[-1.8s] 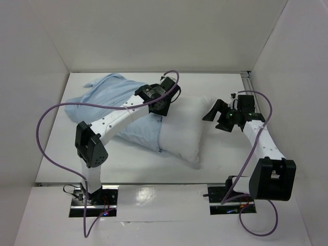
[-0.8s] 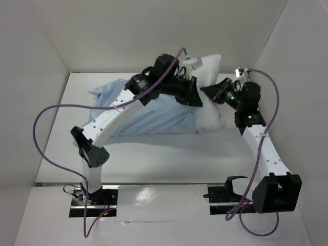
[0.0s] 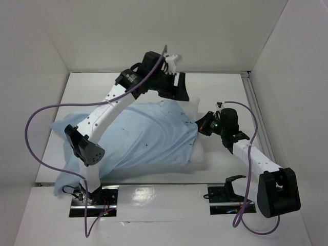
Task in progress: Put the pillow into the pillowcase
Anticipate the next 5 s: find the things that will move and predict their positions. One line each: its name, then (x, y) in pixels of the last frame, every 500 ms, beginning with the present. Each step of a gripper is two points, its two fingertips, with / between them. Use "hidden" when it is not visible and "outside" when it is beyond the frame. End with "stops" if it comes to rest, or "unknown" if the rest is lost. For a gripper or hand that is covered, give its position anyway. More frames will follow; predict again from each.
white pillow: (149, 136) (148, 136) (145, 126) (145, 111) (146, 101) (142, 97) (142, 97) (142, 97) (134, 92) (129, 92) (128, 93)
light blue pillowcase: (126, 139) (125, 140) (124, 127) (131, 108) (137, 99) (133, 95) (133, 95) (133, 95) (125, 91) (120, 90) (121, 92)
robot's left gripper: (176, 97)/(189, 99) (172, 103)/(173, 103) (192, 97)/(192, 97) (210, 95)/(210, 95) (187, 93)/(199, 95) (156, 122)/(170, 126) (152, 137)/(165, 140) (153, 132)/(153, 132) (187, 112)/(187, 112) (171, 114)/(181, 116) (144, 133)/(161, 133)
robot's right gripper: (190, 125)/(190, 125) (188, 128)/(188, 128) (183, 125)/(183, 125) (182, 120)/(182, 120) (187, 113)/(187, 113) (191, 105)/(200, 114) (196, 116)/(205, 125) (177, 130)/(184, 134) (165, 107)/(165, 107) (160, 117)/(160, 117) (183, 113)/(195, 119)

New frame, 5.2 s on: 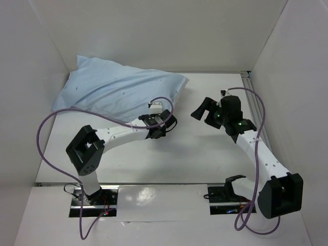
white pillow: (128, 93) (127, 97) (124, 104) (124, 104) (124, 103) (134, 92) (163, 61) hidden hidden hidden hidden
light blue pillowcase: (121, 92) (119, 93) (114, 96) (114, 96) (115, 96) (125, 87) (161, 67) (155, 76) (149, 75) (143, 76) (152, 81)
robot's left gripper: (148, 132)/(158, 131) (134, 129)/(134, 129) (128, 134)/(128, 134) (126, 134)/(126, 134) (126, 134)/(126, 134) (128, 98)/(128, 98) (110, 41)/(110, 41) (76, 14)/(76, 14) (70, 10)/(70, 10) (63, 17)/(63, 17) (85, 38)/(85, 39)
robot's right gripper: (192, 114)/(205, 120) (191, 123)/(203, 127) (181, 126)/(190, 127) (174, 116)/(181, 117) (174, 109)/(175, 109) (187, 91)/(187, 91) (230, 22)/(230, 22) (240, 4)/(240, 4) outside outside (205, 62)/(205, 62)

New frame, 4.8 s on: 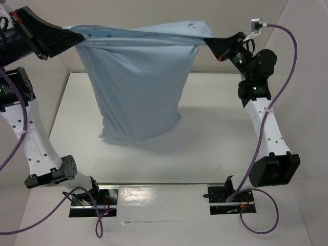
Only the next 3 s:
light blue pillowcase: (139, 76) (170, 89) (148, 91) (135, 92) (147, 99) (158, 104) (157, 104)
robot's left gripper: (80, 35)/(80, 35) (83, 36)/(83, 38) (85, 40)/(85, 42) (96, 55)/(97, 52) (113, 73)/(116, 68) (112, 90)/(121, 83) (103, 91)/(117, 86)
robot's right gripper: (207, 38)/(207, 38) (216, 101)/(216, 101) (191, 92)/(191, 92) (195, 115)/(195, 115) (215, 126)/(215, 126) (226, 123)/(240, 135) (247, 97)/(263, 111)

